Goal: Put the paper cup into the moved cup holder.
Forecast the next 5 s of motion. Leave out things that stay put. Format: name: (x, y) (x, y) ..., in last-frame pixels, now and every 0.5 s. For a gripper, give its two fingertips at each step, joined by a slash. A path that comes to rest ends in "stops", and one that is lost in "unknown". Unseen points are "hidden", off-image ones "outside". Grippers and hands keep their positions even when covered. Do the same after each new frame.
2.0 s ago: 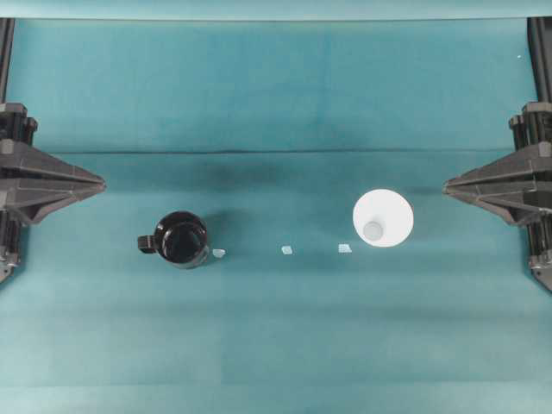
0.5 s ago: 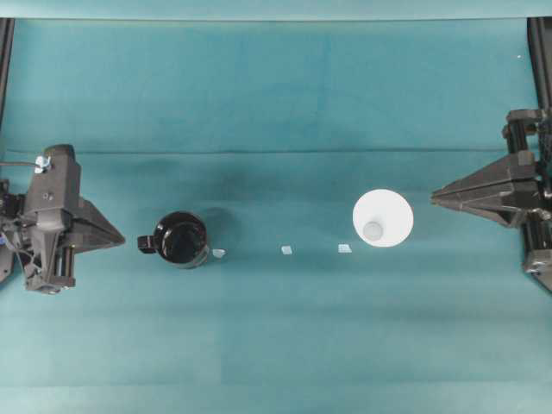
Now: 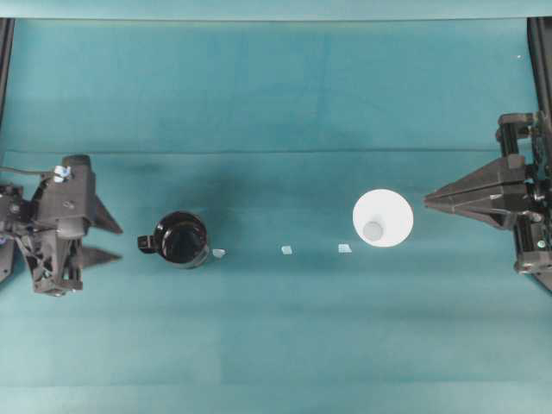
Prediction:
black cup holder with handle: (179, 240) (179, 240) (179, 240) (179, 240) (179, 239) (179, 238) (185, 236) (225, 235) (275, 232) (291, 233) (287, 234)
robot's left gripper: (132, 223)/(130, 262) (150, 218)/(149, 268) (162, 219)/(161, 267) (159, 220)/(159, 264) (161, 219)/(161, 263) (159, 223)/(159, 259) (160, 234)/(160, 246) (203, 227)/(203, 240) (260, 222)/(259, 235) (274, 223)/(274, 236) (262, 226)/(261, 239)

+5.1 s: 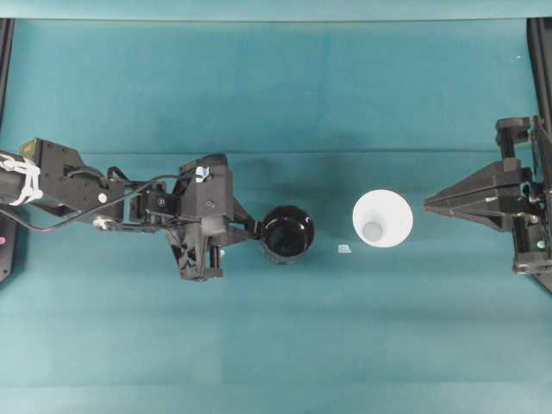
white paper cup: (383, 218) (383, 218) (383, 218) (383, 218) (383, 218) (383, 218) (383, 218) (383, 218) (383, 218) (375, 200) (333, 192)
robot's left gripper: (261, 226)/(261, 239) (262, 220)/(262, 247) (269, 212)/(269, 254) (254, 211)/(253, 258) (213, 204)/(211, 254) (184, 200)/(182, 251) stops
robot's right gripper: (433, 201)/(433, 200) (433, 202)/(433, 201) (432, 201)/(432, 201) (425, 207)/(426, 205) (409, 215)/(420, 178) (380, 207)/(399, 164) (371, 216)/(390, 175) (373, 216)/(392, 176) (381, 199)/(383, 196) (388, 180)/(389, 178) (324, 163)/(325, 161)

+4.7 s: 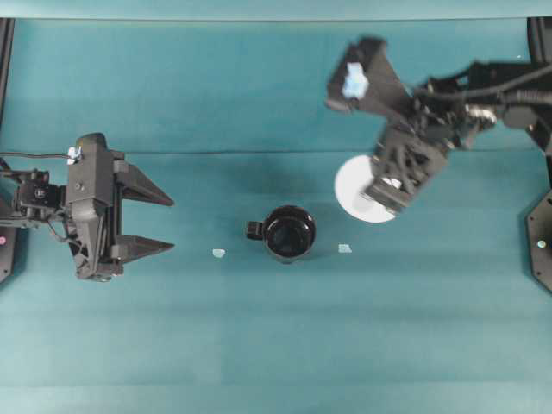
white paper cup: (368, 189) (310, 195) (304, 206) (299, 218) (293, 229) stops
robot's right gripper: (364, 163)/(365, 161) (311, 173)/(311, 172) (300, 198)/(300, 197) (294, 204)/(295, 203) (294, 207)/(295, 206) (285, 219)/(292, 202) (282, 234)/(301, 190) (282, 230)/(300, 186) (291, 225)/(308, 177) (309, 215)/(325, 165) (309, 218)/(323, 166)

